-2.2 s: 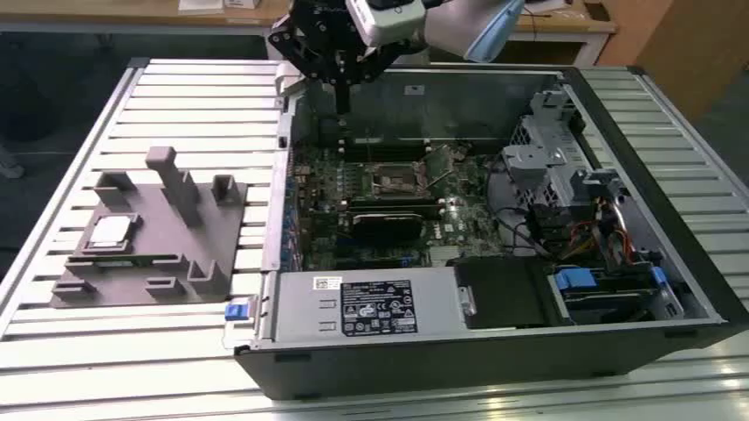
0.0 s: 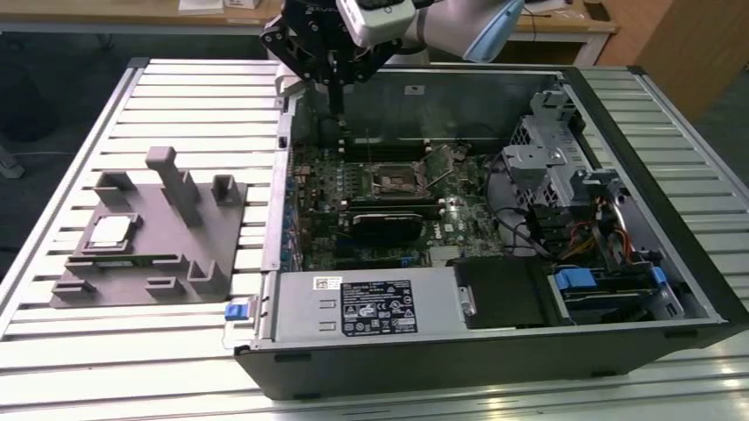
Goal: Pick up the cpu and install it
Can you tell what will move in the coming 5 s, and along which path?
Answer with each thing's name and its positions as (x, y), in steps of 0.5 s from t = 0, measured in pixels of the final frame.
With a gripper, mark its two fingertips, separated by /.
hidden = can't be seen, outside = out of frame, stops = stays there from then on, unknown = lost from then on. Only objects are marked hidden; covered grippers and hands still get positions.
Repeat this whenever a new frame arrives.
black robot gripper: (334, 113)/(341, 113) (332, 114)/(339, 113) (330, 114)/(337, 113) (329, 114)/(336, 113) (327, 115)/(334, 114) (326, 115)/(333, 114) (324, 115)/(331, 114) (323, 115)/(330, 114) (321, 115)/(328, 115) stops

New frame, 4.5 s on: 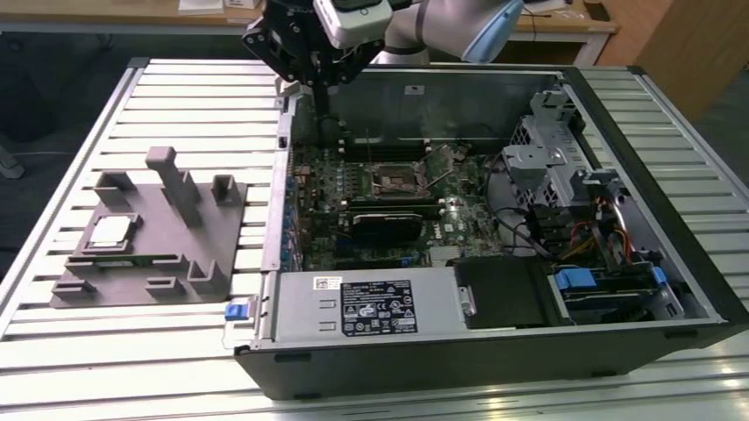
black robot gripper: (318, 115)/(325, 115) (317, 115)/(324, 115) (315, 115)/(322, 115) (314, 115)/(321, 115) (312, 115)/(319, 115) (310, 115)/(317, 115) (309, 115)/(316, 115) stops

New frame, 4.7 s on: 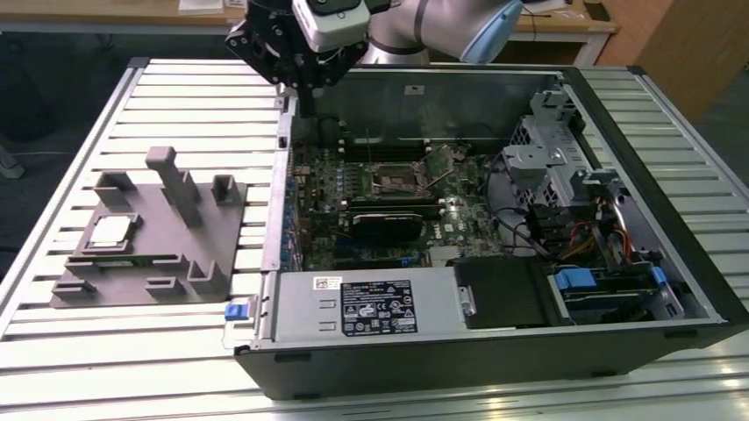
black robot gripper: (304, 116)/(311, 116) (303, 116)/(310, 116) (301, 117)/(308, 117) (300, 117)/(307, 117) (297, 117)/(304, 117) (294, 118)/(301, 117) (291, 119)/(298, 117) (288, 119)/(296, 118) (286, 120)/(293, 119) stops

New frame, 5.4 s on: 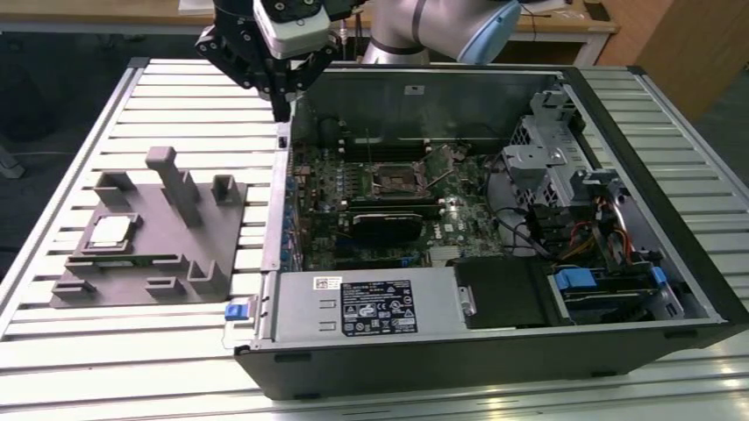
black robot gripper: (279, 122)/(286, 120) (277, 122)/(284, 121) (275, 122)/(282, 121) (272, 122)/(279, 122) (269, 123)/(277, 122) (267, 123)/(274, 122) (265, 123)/(273, 122) (263, 124)/(271, 123) (261, 124)/(268, 124) stops

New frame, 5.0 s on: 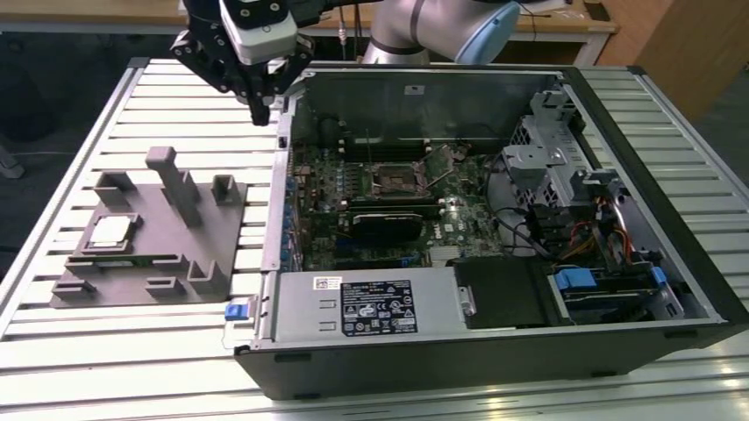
black robot gripper: (258, 125)/(264, 124) (254, 125)/(262, 124) (249, 125)/(257, 124) (243, 125)/(252, 125) (234, 126)/(241, 125) (225, 126)/(233, 125) (218, 127)/(226, 125) (212, 127)/(220, 126) (206, 128)/(215, 127) (201, 128)/(209, 127) (195, 129)/(204, 127)

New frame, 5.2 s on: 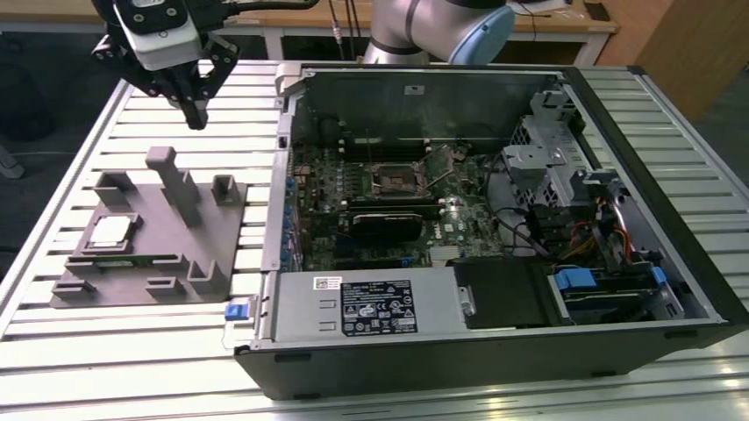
black robot gripper: (193, 129)/(201, 127) (188, 129)/(196, 128) (184, 129)/(192, 129) (180, 130)/(188, 129) (177, 130)/(186, 129) (174, 131)/(183, 129) (171, 131)/(180, 130) (169, 131)/(177, 130) (166, 131)/(174, 130) stops

